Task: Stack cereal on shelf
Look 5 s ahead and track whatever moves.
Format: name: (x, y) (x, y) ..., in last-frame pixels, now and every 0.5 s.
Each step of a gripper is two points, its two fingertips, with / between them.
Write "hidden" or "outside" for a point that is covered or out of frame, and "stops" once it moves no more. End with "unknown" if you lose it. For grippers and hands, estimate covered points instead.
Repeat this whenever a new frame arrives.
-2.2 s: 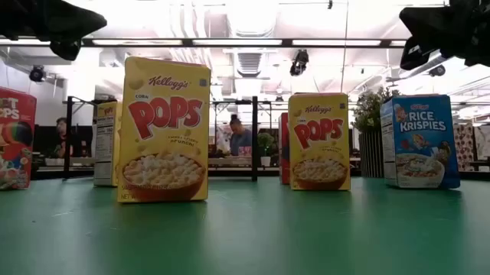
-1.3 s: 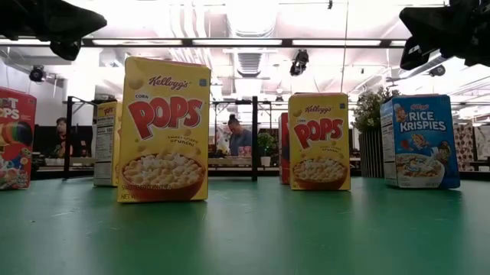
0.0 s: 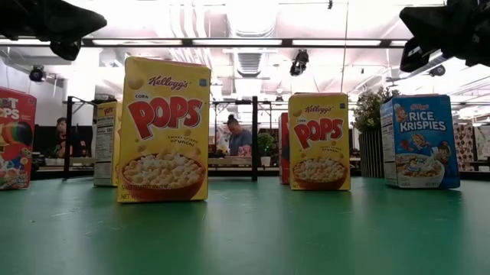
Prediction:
robot's left gripper: (106, 23)/(105, 21) (107, 15)/(105, 12) outside outside (97, 52)/(100, 50) (109, 69)/(126, 61) (119, 90)/(141, 84) (119, 106)/(139, 106) (121, 111)/(137, 112) (126, 109)/(138, 110) (192, 27)/(195, 24)
robot's right gripper: (396, 28)/(396, 29) (395, 28)/(395, 28) (385, 10)/(385, 11) (373, 10)/(373, 10) (356, 12)/(356, 12) (346, 10)/(346, 10) (345, 14)/(345, 14) (344, 14)/(344, 14) (344, 17)/(344, 17) (343, 20)/(343, 20) (343, 22)/(343, 22)

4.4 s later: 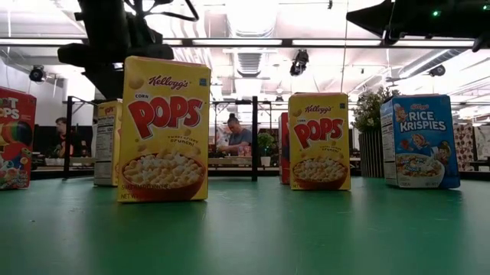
robot's left gripper: (123, 111)/(136, 112) (182, 42)/(188, 38) (190, 49)/(187, 50) (186, 85)/(184, 84) (186, 100)/(184, 99) (182, 113)/(179, 113) (180, 115)/(178, 115) (179, 115)/(176, 116) (178, 116)/(175, 117) (176, 97)/(176, 96) (177, 59)/(183, 49)
robot's right gripper: (344, 18)/(344, 18) (343, 21)/(343, 21) (342, 28)/(342, 28) (341, 28)/(341, 28) (341, 23)/(341, 23) (341, 23)/(341, 23) (341, 23)/(341, 23) (341, 23)/(341, 23) (341, 23)/(341, 23) (341, 18)/(341, 18) (341, 16)/(341, 16)

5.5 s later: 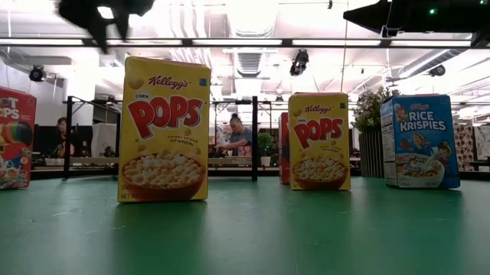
red Froot Loops box: (8, 138) (8, 138) (8, 138) (8, 138) (26, 123) (103, 60) (178, 49) (212, 71) (219, 101) (219, 124) (220, 130)
robot's left gripper: (96, 55)/(112, 44) (2, 72)/(24, 67) outside/(5, 90) outside/(5, 100) outside/(9, 89) (124, 28)/(127, 15) (188, 26)/(184, 20) (210, 55)/(209, 52) (221, 85)/(219, 84) (221, 109)/(219, 108) (221, 110)/(220, 109)

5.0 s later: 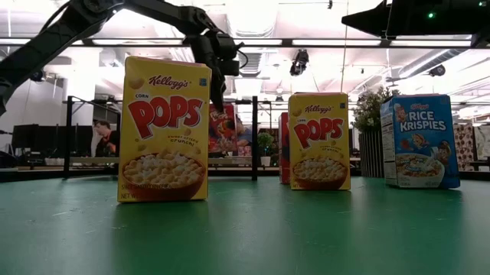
robot's left gripper: (221, 111)/(220, 109) (222, 115)/(221, 114) (221, 117)/(220, 115) (219, 120)/(218, 119) (220, 120)/(219, 119) (221, 119)/(220, 118) (222, 97)/(222, 94) (228, 68)/(228, 54) (221, 19)/outside (182, 14)/outside (176, 59)/(177, 44)

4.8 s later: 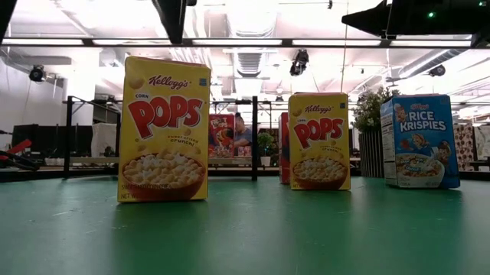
yellow Corn Pops box: (165, 130) (165, 130) (164, 130) (164, 130) (163, 129) (163, 125) (160, 107) (158, 88) (162, 93) (168, 105) (170, 117)
robot's left gripper: (171, 44)/(168, 27) (167, 67)/(171, 49) (165, 92)/(170, 70) (167, 93)/(170, 75) (167, 92)/(169, 76) (167, 87)/(168, 73) (162, 67)/(156, 53) (162, 58)/(155, 52) (173, 78)/(167, 77) (173, 91)/(169, 90) (173, 99)/(169, 97)

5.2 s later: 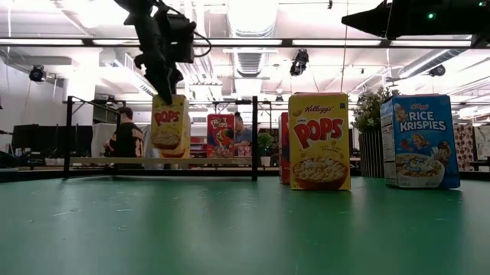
yellow Corn Pops box: (170, 122) (171, 125) (170, 128) (169, 131) stops
robot's left gripper: (173, 105)/(169, 103) (173, 108)/(169, 106) (171, 113)/(168, 111) (172, 113)/(169, 111) (172, 113)/(169, 111) (171, 105)/(167, 103) (180, 60)/(179, 53) (169, 97)/(169, 100) (157, 131)/(157, 131) stops

